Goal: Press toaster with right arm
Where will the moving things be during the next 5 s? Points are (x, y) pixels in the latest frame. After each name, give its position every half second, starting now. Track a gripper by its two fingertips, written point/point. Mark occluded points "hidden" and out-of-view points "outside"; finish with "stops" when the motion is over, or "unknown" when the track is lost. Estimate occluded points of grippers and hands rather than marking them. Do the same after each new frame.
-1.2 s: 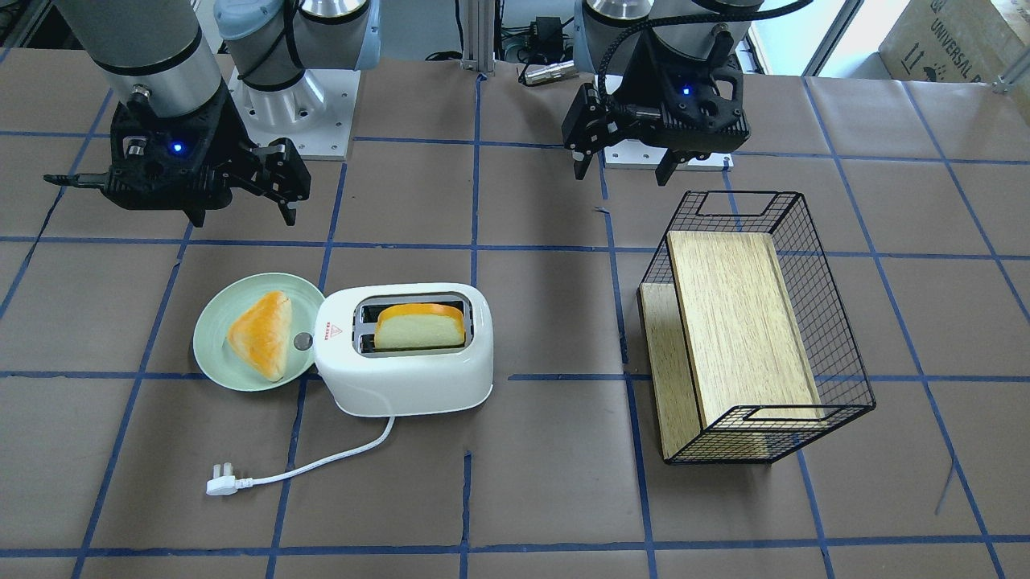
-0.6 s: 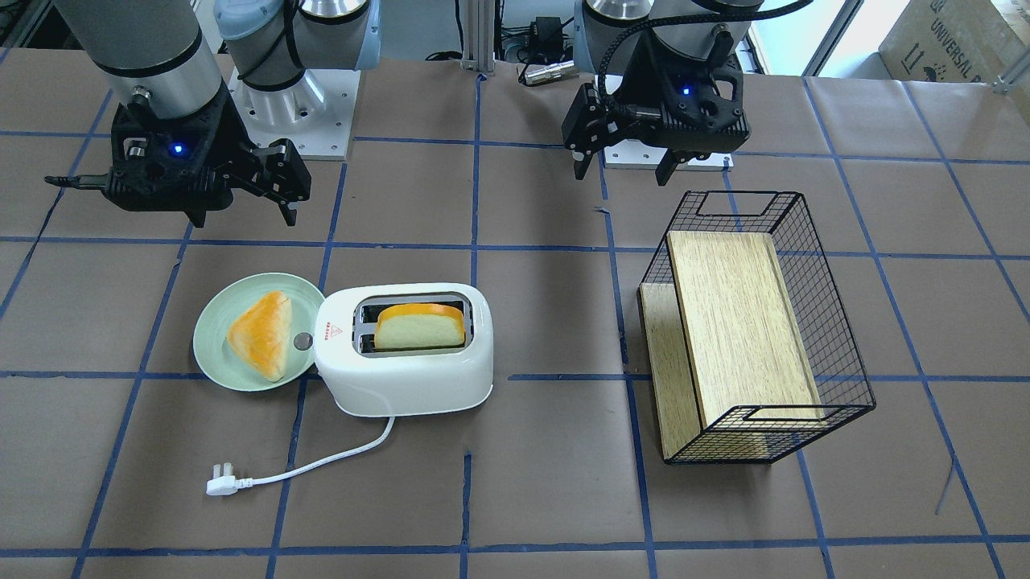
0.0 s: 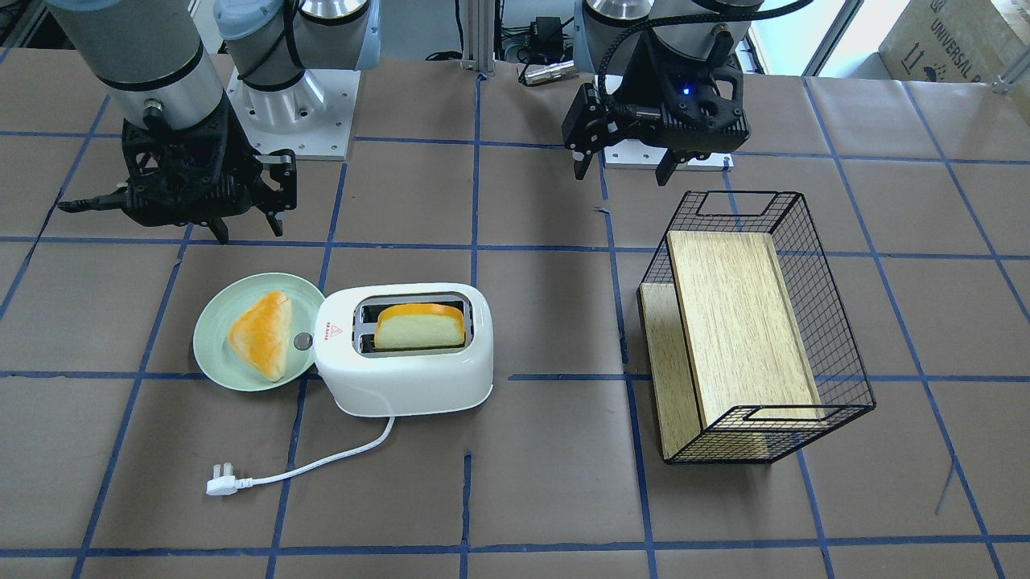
left gripper: (222, 241)/(278, 235) (264, 260)/(278, 255) (282, 307)/(289, 303) (291, 327)/(297, 324) (298, 341)/(305, 338) (301, 349)/(307, 346) (303, 357)/(309, 354) (303, 360)/(310, 356) (301, 354)/(308, 351) (299, 348)/(306, 345) (289, 327)/(296, 323)

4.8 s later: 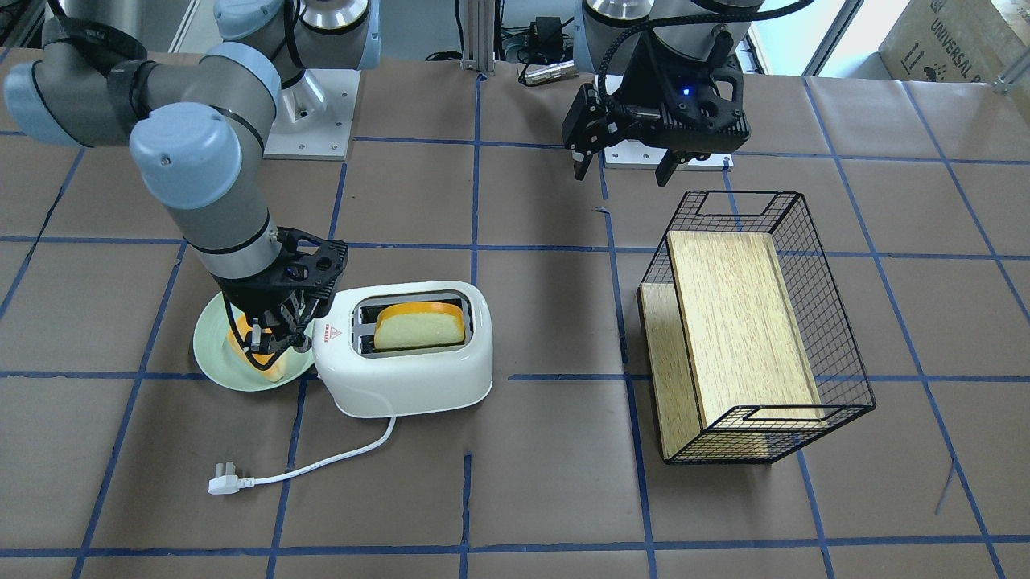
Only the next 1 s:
left gripper: (298, 344)/(304, 341) (273, 293)/(280, 290) (254, 250)/(267, 245)

